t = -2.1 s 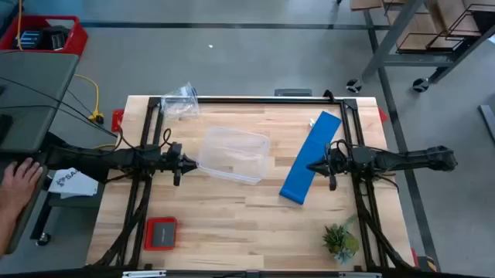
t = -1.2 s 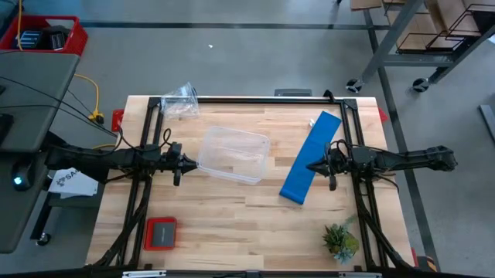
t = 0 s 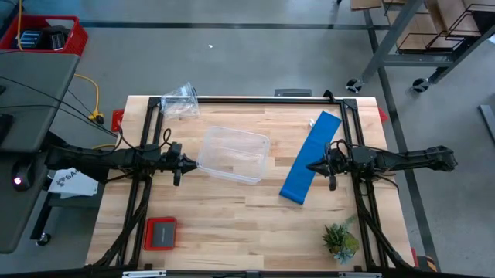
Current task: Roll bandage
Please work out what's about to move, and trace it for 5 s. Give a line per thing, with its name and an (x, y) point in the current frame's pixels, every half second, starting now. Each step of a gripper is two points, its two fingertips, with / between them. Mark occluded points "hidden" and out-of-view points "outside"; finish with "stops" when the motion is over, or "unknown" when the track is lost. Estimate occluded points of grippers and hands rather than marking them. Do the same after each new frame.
clear plastic container: (234, 154) (234, 154) (234, 155) (236, 155) (239, 156) (240, 156) (245, 156) (263, 149) (269, 140) (264, 137) (252, 129)
robot's left gripper: (201, 166)/(201, 166) (201, 166)/(201, 166) (201, 166)/(201, 166) (201, 166)/(201, 166) (197, 157)/(197, 157) (203, 177)/(203, 177) (227, 188)/(227, 188) (235, 163)/(235, 163) (213, 135)/(213, 135) (207, 134)/(207, 134) (221, 150)/(221, 150)
robot's right gripper: (306, 167)/(306, 167) (306, 166)/(306, 166) (315, 132)/(315, 132) (271, 142)/(271, 142) (265, 125)/(265, 125) (269, 119)/(269, 119) (292, 109)/(292, 109) (295, 114)/(295, 114) (306, 168)/(306, 168) (281, 152)/(281, 152) (284, 144)/(284, 144)

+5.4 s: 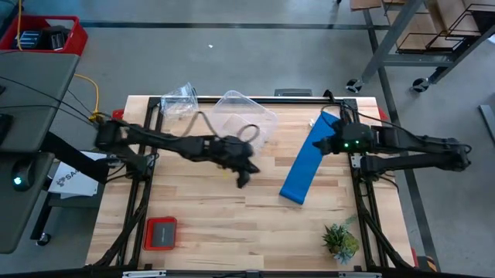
blue bandage band: (311, 158) (311, 158) (311, 158) (310, 159) (308, 164) (302, 172) (295, 185) (288, 188) (275, 191) (265, 195) (266, 195)
robot's left gripper: (261, 174)/(261, 174) (297, 186)/(297, 186) (297, 190)/(297, 190) (295, 197)/(295, 197) (282, 193)/(282, 193) (273, 192)/(273, 192) (260, 201)/(260, 201) (248, 200)/(248, 200) (225, 197)/(225, 197) (214, 199)/(214, 199) (220, 200)/(220, 200)
robot's right gripper: (313, 145)/(313, 145) (326, 145)/(326, 145) (325, 138)/(325, 138) (322, 143)/(322, 143) (324, 152)/(324, 152) (327, 164)/(327, 164) (325, 178)/(325, 178) (319, 186)/(319, 186) (308, 196)/(308, 196) (297, 199)/(297, 199) (294, 197)/(294, 197)

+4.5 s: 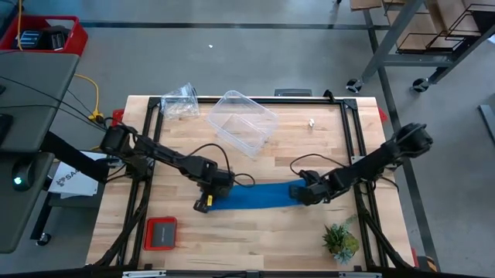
blue bandage band: (265, 195) (266, 195) (267, 195) (267, 195) (268, 195) (270, 195) (270, 195) (269, 195) (270, 195) (272, 196) (276, 196)
robot's left gripper: (214, 199)/(214, 199) (220, 200)/(220, 200) (200, 195)/(200, 195) (198, 202)/(198, 202) (208, 200)/(208, 200) (215, 200)/(215, 200) (231, 194)/(231, 194) (223, 175)/(223, 175) (215, 180)/(215, 180) (212, 195)/(212, 195) (212, 200)/(212, 200)
robot's right gripper: (297, 199)/(297, 199) (294, 197)/(294, 197) (303, 180)/(303, 180) (310, 177)/(310, 177) (311, 176)/(311, 176) (311, 176)/(311, 176) (307, 176)/(307, 176) (274, 194)/(274, 194) (272, 200)/(272, 200) (282, 203)/(282, 203) (283, 204)/(283, 204)

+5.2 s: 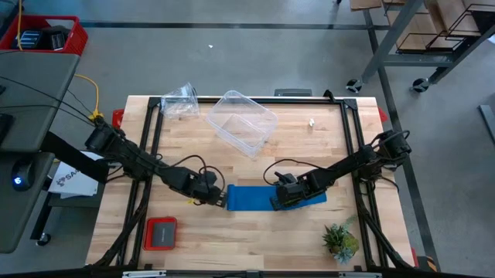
blue bandage band: (277, 196) (278, 196) (279, 196) (281, 196) (283, 196) (290, 195) (293, 195) (295, 195) (296, 195) (298, 195) (302, 194)
robot's left gripper: (217, 200)/(217, 200) (226, 197)/(226, 197) (244, 196)/(244, 196) (226, 195)/(226, 195) (234, 203)/(234, 203) (253, 203)/(253, 203) (253, 197)/(253, 197) (255, 193)/(255, 193) (255, 192)/(255, 192) (249, 190)/(249, 190) (255, 192)/(255, 192)
robot's right gripper: (283, 204)/(283, 204) (283, 204)/(283, 204) (282, 204)/(282, 204) (282, 204)/(282, 204) (282, 204)/(282, 204) (282, 204)/(282, 204) (287, 202)/(287, 202) (304, 194)/(304, 194) (309, 197)/(309, 197) (312, 198)/(312, 198) (315, 196)/(315, 196)

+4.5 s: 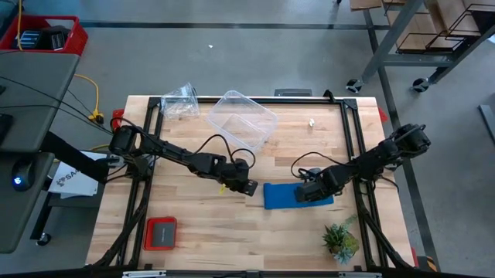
robot's left gripper: (249, 190)/(249, 190) (256, 193)/(256, 193) (265, 201)/(265, 201) (268, 193)/(268, 193) (287, 187)/(287, 187) (264, 179)/(264, 179) (262, 193)/(262, 193) (269, 189)/(274, 191) (266, 193)/(276, 194) (264, 196)/(274, 195) (279, 194)/(288, 192)
robot's right gripper: (313, 197)/(313, 197) (315, 196)/(315, 196) (314, 196)/(314, 196) (313, 196)/(313, 196) (312, 194)/(312, 194) (320, 187)/(320, 187) (325, 189)/(325, 189) (326, 189)/(326, 189) (324, 188)/(324, 188) (322, 186)/(322, 186) (321, 185)/(321, 185)

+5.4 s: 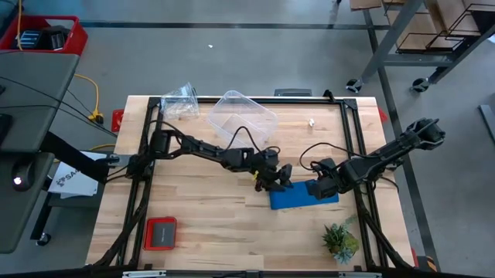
blue bandage band: (304, 194) (304, 194) (304, 194) (304, 194) (304, 194) (307, 193) (314, 192) stops
robot's left gripper: (284, 192)/(292, 189) (275, 196)/(282, 195) (277, 196)/(284, 194) (277, 182)/(284, 182) (251, 194)/(252, 194) (265, 196)/(265, 196) (301, 188)/(301, 188) (291, 175)/(291, 175) (261, 143)/(261, 143) (241, 137)/(241, 137) (243, 138)/(243, 138)
robot's right gripper: (321, 185)/(321, 185) (320, 186)/(320, 186) (316, 188)/(316, 188) (321, 190)/(321, 190) (324, 198)/(324, 198) (325, 198)/(325, 198) (324, 197)/(324, 197) (324, 190)/(324, 190) (310, 191)/(310, 191) (295, 190)/(295, 190) (291, 196)/(291, 196)

